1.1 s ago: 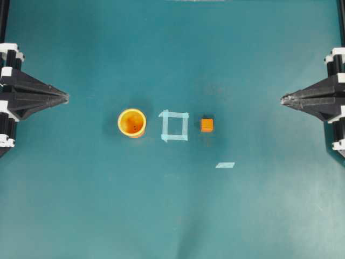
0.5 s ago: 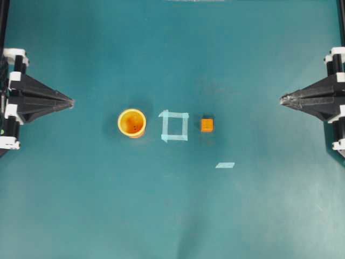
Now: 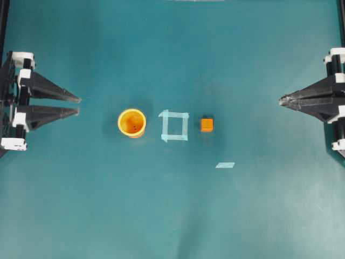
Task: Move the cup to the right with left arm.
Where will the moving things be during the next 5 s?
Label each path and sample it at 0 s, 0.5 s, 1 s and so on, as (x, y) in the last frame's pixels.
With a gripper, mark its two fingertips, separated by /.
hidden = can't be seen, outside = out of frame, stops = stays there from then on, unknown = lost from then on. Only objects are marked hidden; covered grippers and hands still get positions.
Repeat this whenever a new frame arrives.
orange cup: (132, 123) (132, 123) (132, 123) (135, 123) (137, 123) (141, 123) (148, 123) (154, 122) (167, 121) (204, 120) (241, 119)
robot's left gripper: (76, 93)/(74, 112) (81, 89)/(78, 127) (100, 98)/(98, 136) (114, 110)/(113, 144) (128, 114)/(127, 146) (144, 107)/(144, 140) (151, 109)/(151, 138) (154, 112)/(153, 140) (172, 108)/(172, 137) (211, 105)/(210, 135) (250, 105)/(250, 135)

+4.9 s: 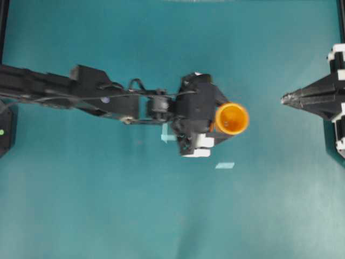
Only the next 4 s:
orange cup: (231, 119) (266, 119) (279, 120) (285, 119) (290, 118) stops
robot's left gripper: (239, 105)/(238, 135) (272, 105)/(272, 135) (285, 106)/(285, 136) (293, 104)/(293, 134) stops

